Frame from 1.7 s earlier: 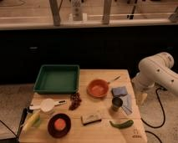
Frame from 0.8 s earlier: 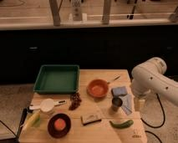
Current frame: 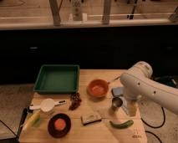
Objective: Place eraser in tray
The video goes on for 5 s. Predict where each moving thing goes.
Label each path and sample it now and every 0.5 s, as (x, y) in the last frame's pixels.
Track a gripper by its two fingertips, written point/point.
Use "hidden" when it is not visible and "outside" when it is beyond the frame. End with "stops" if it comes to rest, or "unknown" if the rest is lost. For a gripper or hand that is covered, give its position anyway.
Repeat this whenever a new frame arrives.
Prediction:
robot's right gripper: (133, 115)/(126, 94) (129, 118)/(122, 96) (122, 120)/(114, 98) (116, 120)/(108, 99) (110, 120)/(102, 99) (106, 120)/(99, 99) (104, 121)/(97, 101) (102, 124)/(96, 103) (100, 125)/(94, 105) (99, 125)/(93, 106) (99, 126)/(93, 107)

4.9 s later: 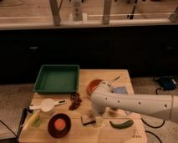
whiteboard eraser with black felt: (91, 119) (91, 119) (91, 119) (91, 119) (92, 118) (93, 117) (93, 116) (94, 115) (96, 117) stops
robot's right gripper: (99, 126)/(93, 107) (99, 126)/(93, 107) (99, 127)/(93, 108) (98, 123)/(95, 112) (97, 117)/(97, 114) (98, 116)/(97, 113) (100, 121)/(96, 108) (101, 121)/(96, 102) (98, 113)/(96, 105) (100, 119)/(96, 106) (102, 121)/(97, 102)

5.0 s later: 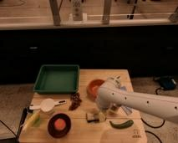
whiteboard eraser with black felt: (96, 117) (96, 117) (96, 117) (96, 116) (97, 115) (98, 113) (97, 111) (95, 108) (93, 105) (91, 101) (88, 97)
robot's right gripper: (102, 121)/(97, 102) (100, 123)/(96, 104) (100, 124)/(96, 105) (99, 122)/(96, 109) (99, 116)/(99, 113) (100, 112)/(99, 111) (98, 109)/(98, 108) (96, 107)/(96, 106) (94, 103)/(94, 102) (92, 100)/(92, 98) (90, 96)/(89, 95)

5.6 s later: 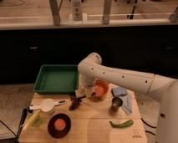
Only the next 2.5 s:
whiteboard eraser with black felt: (85, 92) (82, 90) (78, 88) (75, 86) (72, 84) (70, 83)
robot's right gripper: (87, 92)/(86, 91) (83, 90)/(82, 89) (79, 88)/(79, 87) (76, 86)/(75, 85) (72, 84)/(71, 83) (70, 82)/(70, 81)

